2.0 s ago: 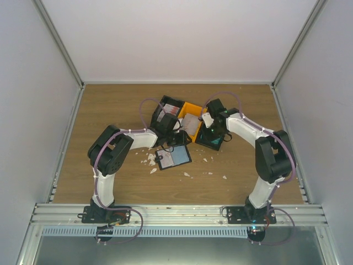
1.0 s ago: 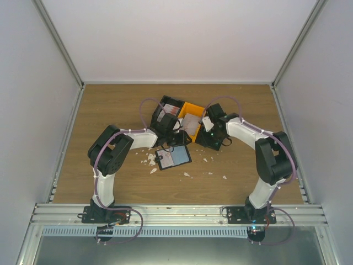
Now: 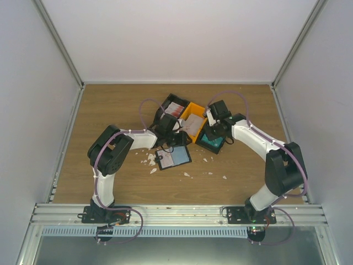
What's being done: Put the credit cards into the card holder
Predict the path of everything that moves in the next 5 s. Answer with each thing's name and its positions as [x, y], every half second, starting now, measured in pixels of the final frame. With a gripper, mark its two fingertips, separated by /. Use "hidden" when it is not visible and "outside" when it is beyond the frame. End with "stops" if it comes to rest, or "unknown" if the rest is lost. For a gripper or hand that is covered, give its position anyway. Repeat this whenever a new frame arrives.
teal credit card: [213, 137] [213, 136] [205, 127] [196, 124] [192, 125] [190, 126] [188, 125] [187, 125] [186, 123] [184, 123] [176, 139]
teal credit card: hidden hidden hidden hidden hidden hidden hidden hidden [188, 121] [195, 113] [195, 114]
robot's left gripper: [187, 142]/[192, 141] [185, 140]/[192, 139] [188, 130]/[197, 131] [177, 125]/[185, 126] [185, 128]/[188, 128] [189, 128]/[189, 128] [185, 126]/[185, 126] [184, 128]/[184, 128] [183, 126]/[184, 126] [182, 124]/[182, 124] [175, 130]/[175, 130]
robot's right gripper: [210, 133]/[211, 132] [215, 128]/[215, 128] [211, 120]/[212, 119] [196, 123]/[196, 123] [193, 124]/[193, 124] [193, 126]/[194, 125] [197, 128]/[197, 126] [194, 130]/[194, 128] [192, 126]/[192, 126] [198, 118]/[198, 119] [207, 109]/[207, 109]

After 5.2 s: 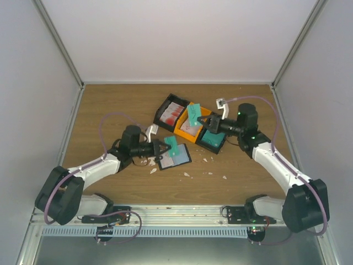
teal credit card: [172, 146] [169, 153] [168, 155] [168, 156] [170, 157] [173, 157] [175, 156] [178, 155] [181, 156] [184, 156] [184, 157]
teal credit card: [194, 115] [187, 139] [185, 149] [186, 149] [187, 148] [187, 148] [188, 147] [189, 144] [190, 142] [192, 144] [196, 147]
robot's left gripper: [170, 147]/[170, 147] [166, 158]/[166, 158] [167, 156]/[167, 156] [167, 157]/[167, 157] [169, 158]/[169, 158] [172, 156]/[172, 156] [173, 157]/[173, 156] [177, 155]/[177, 155] [180, 156]/[181, 155] [181, 156]/[184, 154] [181, 156]/[187, 154]
robot's right gripper: [198, 119]/[198, 119] [185, 149]/[186, 149] [188, 151]/[189, 151] [189, 151]/[190, 151] [190, 150]/[191, 150] [190, 150]/[191, 150] [191, 150]/[191, 150] [191, 146]/[192, 146] [192, 144]/[193, 144] [195, 146]/[195, 146] [199, 151]/[199, 151]

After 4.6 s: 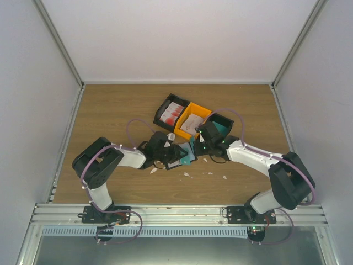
robot's left gripper: [183, 156]/[187, 153] [181, 156]/[186, 154] [180, 158]/[181, 157] [178, 160]/[180, 159] [176, 163]/[178, 162] [176, 161]/[177, 160] [175, 159]/[176, 158] [176, 156]/[177, 156] [177, 157]/[178, 156] [173, 159]/[180, 156] [179, 156]/[180, 156]
robot's right gripper: [196, 147]/[196, 147] [199, 151]/[199, 151] [199, 154]/[199, 154] [197, 154]/[197, 154] stops

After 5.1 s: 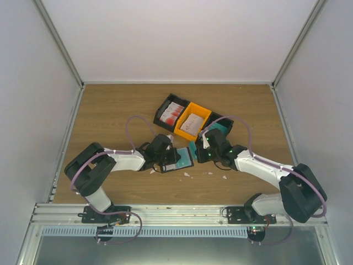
teal credit card: [183, 158] [183, 158] [183, 158] [183, 158] [183, 158] [182, 158] [182, 158] [180, 157] [177, 158] [169, 160] [167, 161]
teal credit card: [193, 150] [192, 151] [191, 153] [190, 153] [191, 153] [192, 153] [190, 154] [187, 156] [184, 156] [177, 156] [178, 153]
robot's left gripper: [179, 157]/[180, 157] [177, 159]/[177, 159] [176, 160]/[177, 160] [176, 160]/[177, 160] [176, 160]/[176, 160] [176, 160]/[177, 160] [176, 160]/[177, 160] [175, 160]/[177, 160] [168, 156]/[172, 155] [159, 154]/[165, 153] [159, 162]/[166, 161]
robot's right gripper: [196, 152]/[196, 152] [196, 153]/[196, 153] [194, 155]/[194, 155] [193, 156]/[194, 156] [192, 157]/[193, 157] [194, 155]/[195, 155] [192, 157]/[193, 157] [189, 159]/[189, 159] [186, 157]/[187, 157] [180, 159]/[180, 159] [182, 153]/[182, 153]

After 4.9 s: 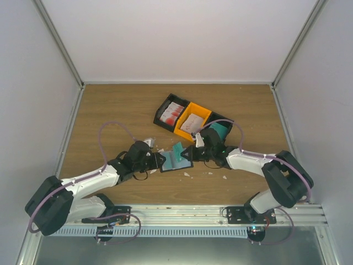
black card holder with clear sleeves: [176, 160] [175, 160] [175, 159] [175, 157] [177, 156] [177, 154] stops
teal credit card: [179, 152] [177, 156] [176, 156] [176, 156] [176, 154] [176, 153] [176, 152] [173, 153] [170, 154] stops
robot's left gripper: [159, 160]/[165, 158] [158, 167]/[165, 166] [160, 165]/[163, 165] [160, 165]/[163, 164] [160, 164]/[162, 164] [159, 165]/[161, 164] [157, 162]/[162, 161] [159, 161]/[163, 160] [160, 160]/[162, 160] [161, 160]/[164, 160] [156, 159]/[161, 158]
robot's right gripper: [181, 154]/[182, 155] [181, 158]/[181, 158] [179, 157]/[179, 157] [179, 157]/[179, 158] [180, 156]/[180, 156] [181, 152]/[181, 152] [179, 154]/[179, 154] [176, 155]/[176, 156] [172, 156]/[174, 156] [169, 153]/[175, 153] [172, 143]/[181, 141]

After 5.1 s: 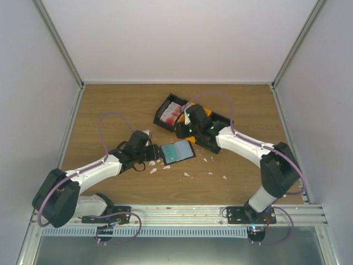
black and orange three-bin card tray: [193, 123] [193, 123] [193, 123] [195, 124] [211, 131] stops
red and white credit card: [172, 113] [172, 113] [172, 113] [174, 114] [188, 124] [188, 126] [188, 127] [188, 127] hidden hidden [185, 129]
robot's left gripper: [152, 152]/[161, 150] [147, 120]/[159, 116] [152, 113]/[163, 110] [162, 114]/[168, 113] [175, 126]/[180, 126] [169, 131]/[175, 131] [169, 134]/[174, 133] [169, 135]/[173, 134] [170, 135]/[174, 134] [167, 133]/[172, 133] [163, 132]/[168, 132]
robot's right gripper: [173, 129]/[184, 127] [184, 106]/[196, 103] [180, 109]/[191, 106] [177, 105]/[187, 101] [184, 117]/[190, 111] [184, 127]/[189, 122] [182, 135]/[186, 129] [183, 134]/[186, 130] [182, 137]/[185, 133] [182, 139]/[185, 134] [184, 133]/[184, 133]

